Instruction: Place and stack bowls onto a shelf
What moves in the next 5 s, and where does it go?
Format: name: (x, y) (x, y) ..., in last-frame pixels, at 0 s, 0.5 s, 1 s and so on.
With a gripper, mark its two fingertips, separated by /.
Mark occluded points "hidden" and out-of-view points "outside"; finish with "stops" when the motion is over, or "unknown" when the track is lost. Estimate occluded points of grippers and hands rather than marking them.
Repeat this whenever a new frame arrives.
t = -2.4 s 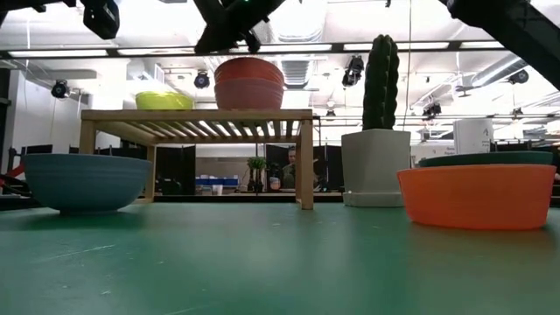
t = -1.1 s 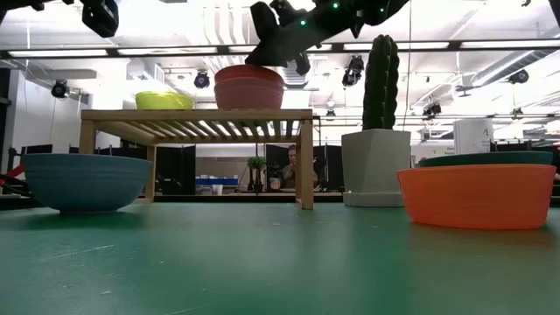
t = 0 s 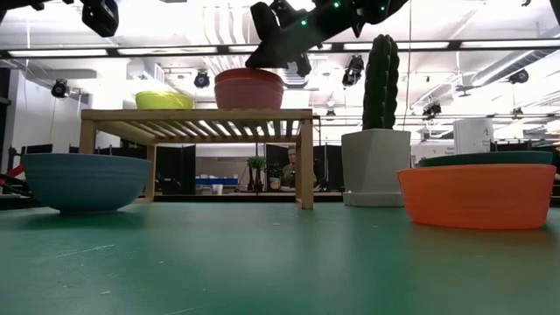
translucent orange bowl: (476, 196) (476, 196) (476, 196) (476, 196) (476, 196) (476, 196) (476, 196) (435, 166) (383, 129) (304, 45) (172, 18)
robot's left gripper: outside outside outside outside (316, 3)/outside (392, 66)/(400, 57) (440, 134)/(451, 137) (427, 186)/(432, 192) (400, 178)/(400, 178) (295, 26)/(295, 26) outside
robot's right gripper: (250, 54)/(250, 54) outside outside (424, 41)/(424, 41) outside outside outside outside outside outside outside

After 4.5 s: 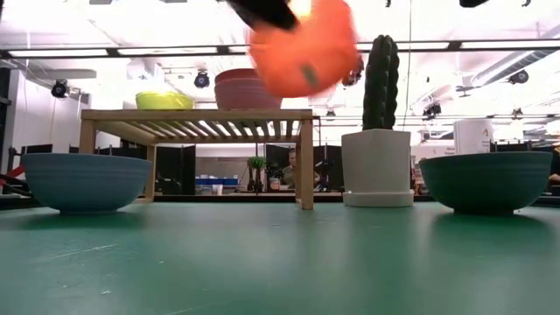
translucent orange bowl: (304, 45) (172, 18) (150, 42) (159, 69) (165, 82) (165, 91) (165, 98) stops
robot's left gripper: (295, 26)/(295, 26) outside (151, 40)/(151, 40) (162, 64)/(162, 64) (166, 80)/(166, 80) (168, 82)/(168, 82) (167, 79)/(167, 79) (181, 42)/(181, 33) (181, 45)/(178, 30) (198, 41)/(197, 27) (210, 42)/(211, 31)
robot's right gripper: outside outside outside outside outside outside outside outside (409, 36)/(409, 36) (429, 83)/(432, 87) (436, 144)/(445, 143)

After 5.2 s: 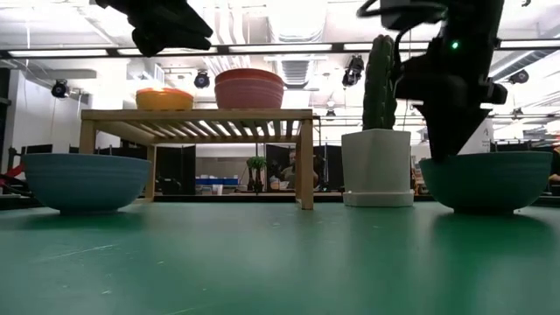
dark green bowl: (486, 182) (457, 156) (394, 113) (321, 70) (258, 35) (256, 53) (250, 65) (250, 71) (250, 78) stops
robot's left gripper: (210, 44)/(212, 34) (206, 52)/(208, 43) (192, 29)/(192, 21) (178, 9)/outside (177, 12)/(176, 3) (177, 13)/(176, 3) (177, 13)/(176, 3) (177, 13)/(176, 3) (177, 13)/(176, 3) (176, 16)/(175, 7) (173, 11)/(171, 1)
robot's right gripper: (435, 159)/(444, 156) (435, 156)/(435, 156) outside outside (258, 20)/(258, 20) (256, 40)/(256, 40) (249, 34)/(250, 34) (234, 17)/(235, 18) (226, 46)/(226, 47) (224, 23)/(224, 23) (247, 41)/(247, 41)

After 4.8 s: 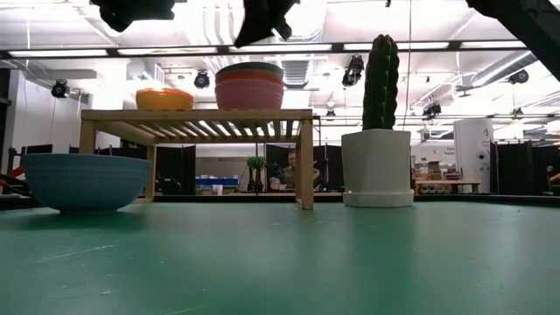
blue bowl: (87, 183) (87, 183) (87, 183) (87, 183) (87, 183) (87, 183) (87, 183) (87, 183) (105, 150) (186, 64) (237, 23)
robot's left gripper: (175, 14)/(173, 4) (173, 6)/outside (176, 2)/outside (176, 5)/outside (160, 51)/(159, 37) (85, 125)/(90, 121) (90, 153)/(95, 156) (100, 171)/(102, 173) (108, 129)/(108, 129) outside (232, 7)/(232, 7)
robot's right gripper: (241, 39)/(241, 39) (264, 46)/(264, 46) (279, 64)/(279, 64) (284, 3)/(284, 3) outside (364, 3)/(364, 3) (365, 3)/(364, 3) (365, 5)/(365, 5) (382, 1)/(382, 1) (391, 18)/(390, 18) (391, 18)/(391, 18)

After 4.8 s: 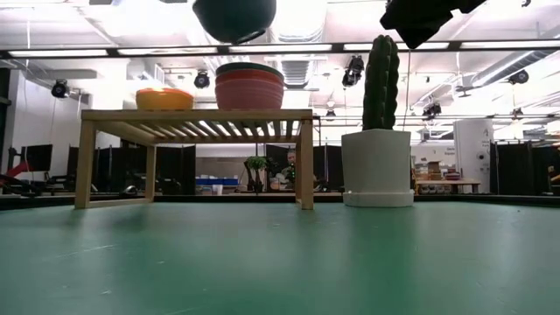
blue bowl: (235, 13) (240, 37) (246, 61) (249, 67) (249, 67) (250, 69) (250, 73) stops
robot's left gripper: outside (235, 29)/(235, 29) (241, 52)/(241, 53) (242, 49)/(242, 50) (265, 8)/(266, 7) (271, 45)/(272, 44) (268, 60)/(268, 60) (257, 11)/(257, 11) outside outside outside
robot's right gripper: (391, 18)/(391, 18) (391, 18)/(391, 19) (391, 18)/(391, 19) (391, 18)/(391, 18) (393, 24)/(392, 25) (394, 28)/(394, 28) (394, 28)/(394, 28) (394, 29)/(394, 29) (495, 91)/(495, 91) outside outside

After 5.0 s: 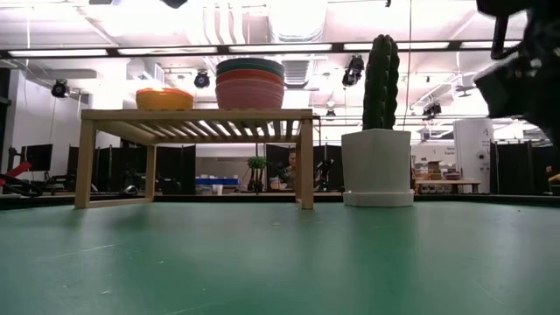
translucent purple bowl: hidden hidden hidden (302, 88) (294, 81) (261, 61) (222, 37) (183, 13) (159, 47) (160, 76) (163, 86)
robot's left gripper: outside outside outside (263, 60)/(273, 53) (270, 58)/(272, 57) (264, 52)/(264, 52) (231, 23)/(231, 23) outside (136, 42)/(136, 42) (145, 82)/(145, 82) (149, 82)/(149, 82)
robot's right gripper: outside outside (377, 82)/(377, 82) (325, 66)/(325, 66) (317, 60)/(317, 60) (310, 57)/(321, 54) (331, 8)/(342, 9) (365, 8)/(374, 12) (376, 28)/(386, 33) stops

